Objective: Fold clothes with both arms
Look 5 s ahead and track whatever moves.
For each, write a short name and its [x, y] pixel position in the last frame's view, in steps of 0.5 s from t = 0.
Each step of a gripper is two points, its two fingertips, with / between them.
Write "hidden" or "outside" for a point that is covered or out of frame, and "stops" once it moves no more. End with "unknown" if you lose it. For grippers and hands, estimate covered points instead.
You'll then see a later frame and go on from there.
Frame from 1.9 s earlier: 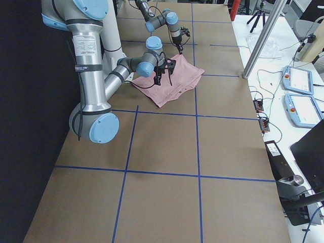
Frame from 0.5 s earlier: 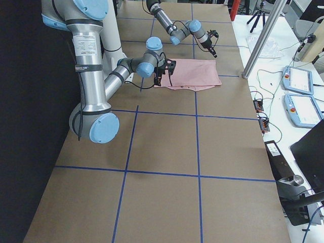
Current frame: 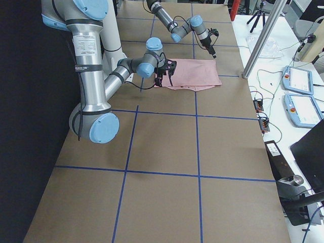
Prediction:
robot's left gripper: [211, 54]/[215, 58] [196, 50]/[200, 54] [171, 53]/[176, 57] [159, 57]/[165, 62] [156, 58]/[162, 63] [156, 58]/[161, 63] [155, 60]/[158, 63] [154, 59]/[154, 59] stops
robot's right gripper: [165, 76]/[161, 86] [165, 76]/[161, 86] [166, 75]/[162, 86] [166, 75]/[162, 85] [166, 74]/[163, 85] [167, 74]/[163, 85] [167, 74]/[163, 85] [167, 74]/[163, 85] [166, 75]/[162, 85] [163, 73]/[158, 81] [160, 77]/[154, 84]

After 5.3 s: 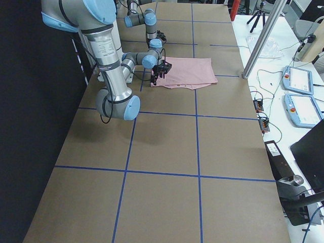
pink cloth: [184, 72] [184, 72] [184, 72] [184, 72] [184, 72] [182, 72] [179, 73] [177, 73] [178, 74] [180, 74] [182, 75]
robot's left gripper: [154, 58]/[154, 59] [154, 58]/[154, 59] [154, 58]/[154, 59] [154, 58]/[154, 59] [154, 58]/[154, 59] [154, 58]/[154, 58] [150, 58]/[150, 58] [147, 58]/[147, 58] [150, 57]/[150, 57] [158, 54]/[159, 54] [162, 53]/[162, 53]
robot's right gripper: [161, 78]/[155, 85] [159, 79]/[154, 86] [158, 80]/[153, 86] [157, 81]/[154, 84] [156, 80]/[156, 81] [156, 78]/[155, 78] [147, 75]/[147, 75] [147, 76]/[146, 76] [155, 75]/[154, 75] [162, 74]/[161, 75] [165, 76]/[164, 76]

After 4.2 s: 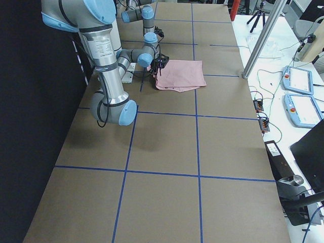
pink cloth: [178, 74] [181, 74] [183, 75] [188, 75] [192, 75] stops
robot's left gripper: [154, 55]/[154, 55] [160, 53]/[160, 53] [163, 53]/[164, 53] [183, 55]/[183, 55] [199, 51]/[200, 52] [199, 48]/[205, 51] [204, 35]/[209, 38] [206, 12]/[208, 17] outside outside outside/[188, 2]
robot's right gripper: [158, 74]/[158, 75] [163, 75]/[163, 75] [168, 75]/[168, 76] [188, 74]/[188, 74] [208, 77]/[206, 79] [216, 76]/[210, 84] [218, 84]/[215, 93] [211, 104]/[212, 115] [197, 133]/[201, 148] [190, 139]/[193, 156] [187, 143]/[189, 160]

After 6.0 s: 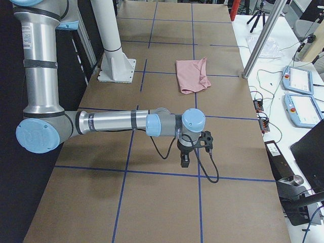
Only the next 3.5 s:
robot's right gripper: [182, 147]/[183, 164] [181, 151]/[181, 169] stops

